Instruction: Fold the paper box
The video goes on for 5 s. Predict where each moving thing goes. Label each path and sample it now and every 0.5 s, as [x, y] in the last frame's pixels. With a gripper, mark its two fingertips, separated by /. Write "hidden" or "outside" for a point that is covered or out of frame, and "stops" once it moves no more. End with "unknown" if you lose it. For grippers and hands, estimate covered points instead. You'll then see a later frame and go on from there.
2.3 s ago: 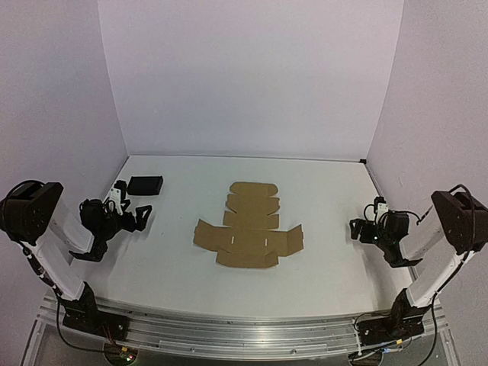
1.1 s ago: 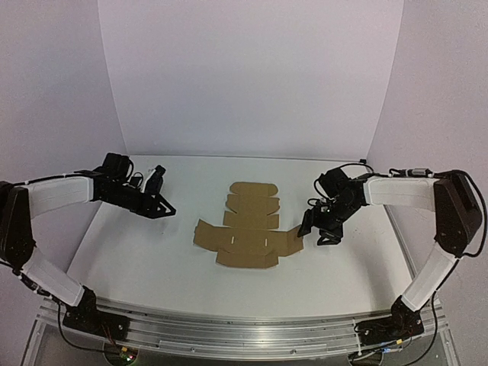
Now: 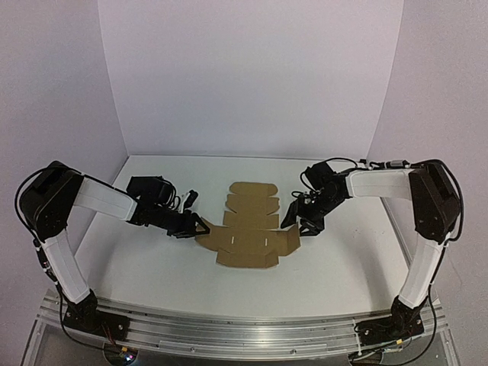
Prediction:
brown cardboard box blank: [249, 230] [249, 230] [249, 230] [249, 230] [249, 230] [249, 226] [249, 223] [251, 231] [251, 238] stops
robot's left gripper: [200, 232]/[208, 231] [207, 229]/[215, 228] [207, 229]/[214, 228] [206, 228]/[212, 228] [205, 227]/[211, 227] [205, 227]/[211, 228] [198, 228]/[206, 229] [191, 225]/[190, 246] [220, 245]/[212, 265] [228, 253]/[224, 264] [228, 261]/[228, 262]
robot's right gripper: [282, 227]/[296, 235] [269, 224]/[284, 232] [274, 228]/[290, 237] [267, 229]/[285, 220] [263, 284]/[260, 260] [253, 268]/[250, 251] [252, 259]/[252, 259] [248, 256]/[248, 255] [245, 265]/[245, 264] [246, 265]/[246, 263] [249, 267]/[253, 258]

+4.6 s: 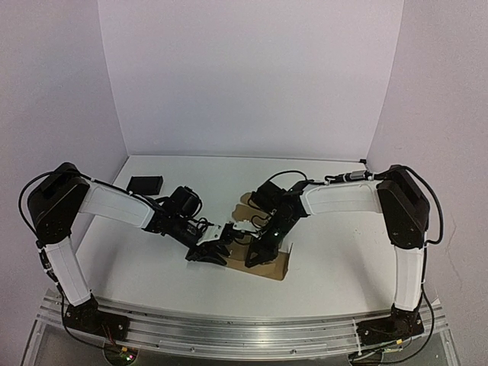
robot's left gripper: [229, 255]/[226, 263] [228, 262]/[228, 262] [227, 262]/[227, 262] [227, 262]/[227, 262] [228, 263]/[228, 264] [228, 262]/[228, 262] [228, 262]/[228, 262] [226, 253]/[221, 265] [210, 251]/[210, 251] [217, 256]/[217, 256] [228, 259]/[228, 260]
robot's right gripper: [247, 266]/[247, 263] [246, 249]/[254, 240] [265, 266]/[266, 266] [277, 269]/[278, 269] [259, 261]/[259, 262] [263, 249]/[272, 251] [260, 257]/[266, 258] [265, 256]/[266, 257] stops

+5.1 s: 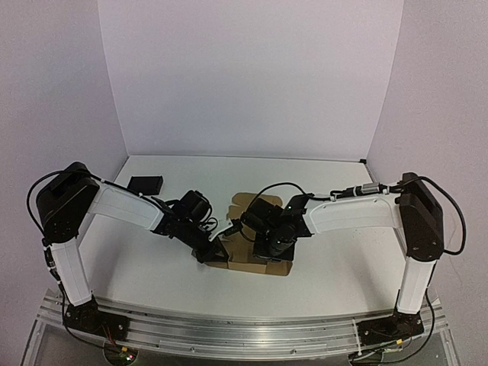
brown cardboard box blank: [252, 238] [253, 238] [254, 238] [254, 237] [256, 238] [257, 241] [259, 249] [259, 252] [259, 250] [256, 242] [252, 242]
robot's left gripper: [228, 260]/[228, 260] [225, 245]/[226, 247] [194, 222]/[202, 228] [198, 241]/[205, 243] [211, 241]/[214, 242] [216, 244]/[217, 244] [211, 247]/[212, 247] [211, 247]/[211, 247] stops
robot's right gripper: [266, 257]/[267, 257] [269, 256]/[270, 256] [271, 256]/[272, 256] [272, 255]/[272, 255] [272, 256]/[273, 256] [267, 254]/[275, 255] [272, 220]/[295, 227] [302, 220]/[319, 229] [295, 217]/[300, 220] [288, 197]/[289, 197] [279, 208]/[280, 208]

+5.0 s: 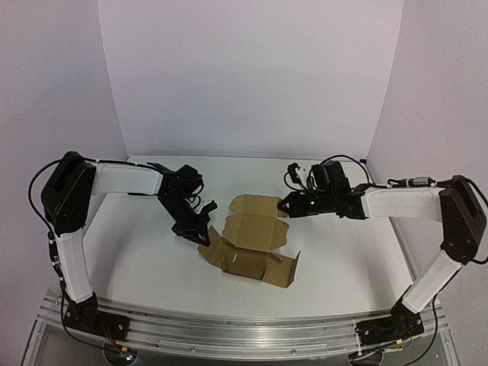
brown cardboard box blank: [252, 242] [252, 239] [250, 243] [244, 235] [243, 236] [241, 239] [242, 240] [244, 240] [239, 236] [235, 236] [232, 238]
robot's left gripper: [208, 245]/[208, 245] [207, 242]/[213, 243] [203, 221]/[213, 232] [223, 198]/[231, 206] [227, 207]/[228, 209] [226, 209]/[226, 209] [225, 212]/[225, 212] [224, 213]/[224, 213] [218, 206]/[218, 206] [217, 211]/[217, 211] [217, 210]/[217, 211]
robot's right gripper: [279, 206]/[280, 206] [282, 200]/[282, 200] [278, 201]/[278, 200] [272, 194]/[273, 193] [269, 193]/[270, 193] [271, 199]/[284, 198] [265, 228]/[281, 225] [252, 237]/[271, 234] [251, 225]/[270, 223] [291, 213]/[293, 214] [265, 232]/[265, 232]

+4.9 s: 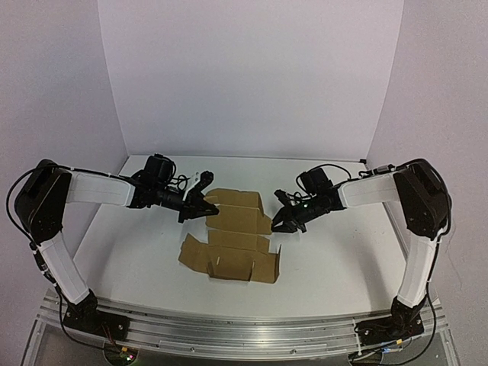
brown cardboard box blank: [233, 239] [230, 237] [229, 236] [231, 233] [227, 233] [228, 235] [226, 235] [223, 235] stops
robot's right gripper: [267, 230]/[267, 230] [262, 241]/[262, 241] [260, 242]/[260, 242] [264, 240]/[264, 240] [255, 243]/[255, 244] [252, 246]/[253, 246] [252, 245]/[252, 245] [251, 247]/[251, 247] [247, 247]/[247, 247] [245, 246]/[245, 246] [262, 235]/[262, 235]

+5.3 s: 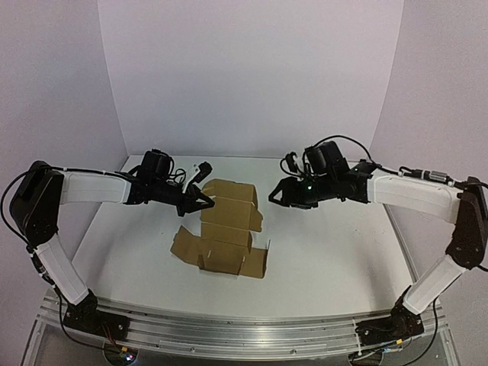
robot's left gripper: [213, 203]/[213, 204] [213, 204]/[213, 204] [213, 204]/[214, 204] [204, 202]/[209, 216] [200, 216]/[204, 224] [206, 220]/[211, 229] [206, 215]/[209, 224] [210, 215]/[211, 225] [211, 219]/[212, 229] [212, 220]/[215, 229] [204, 204]/[207, 214]
robot's right gripper: [269, 200]/[281, 201] [244, 195]/[261, 189] [248, 199]/[253, 198] [251, 201]/[252, 200] [253, 201]/[254, 201] [248, 199]/[249, 198] [250, 202]/[251, 202] [250, 203]/[250, 203] [255, 196]/[256, 196] [256, 197]/[256, 197] [261, 203]/[261, 203]

